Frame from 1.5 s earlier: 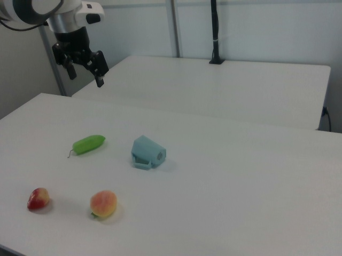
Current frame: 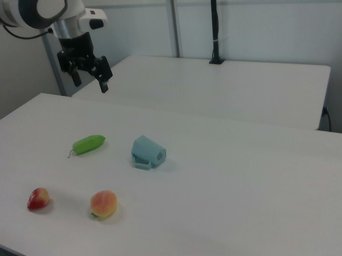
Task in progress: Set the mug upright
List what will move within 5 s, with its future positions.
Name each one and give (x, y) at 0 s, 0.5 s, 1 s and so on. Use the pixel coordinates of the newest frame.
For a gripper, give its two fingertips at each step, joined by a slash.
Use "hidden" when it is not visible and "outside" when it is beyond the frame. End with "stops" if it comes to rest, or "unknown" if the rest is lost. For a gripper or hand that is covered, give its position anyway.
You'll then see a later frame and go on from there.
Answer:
light blue hexagonal mug: (148, 153) (148, 153) (148, 153) (148, 153) (148, 153) (149, 153) (153, 153) (153, 151) (142, 144) (131, 137) (130, 147)
black robot gripper: (78, 85)/(105, 92) (91, 102)/(114, 106) (105, 118)/(123, 119) (116, 129)/(132, 129) (128, 140)/(141, 138) (138, 148)/(150, 145) (146, 151)/(156, 148) (149, 151)/(158, 150) (142, 145)/(149, 145) (134, 139)/(141, 141) (135, 149)/(141, 152)

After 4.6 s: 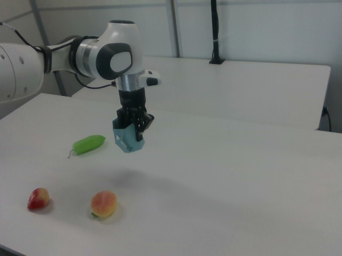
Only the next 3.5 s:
light blue hexagonal mug: (129, 136) (131, 149) (133, 162) (134, 171) (136, 169) stops
black robot gripper: (133, 138)/(139, 140) (135, 151)/(142, 154) (137, 165)/(144, 167) (139, 173)/(147, 176) (137, 159)/(157, 164) (123, 129)/(147, 136) (97, 90)/(120, 99) (66, 78)/(89, 89)

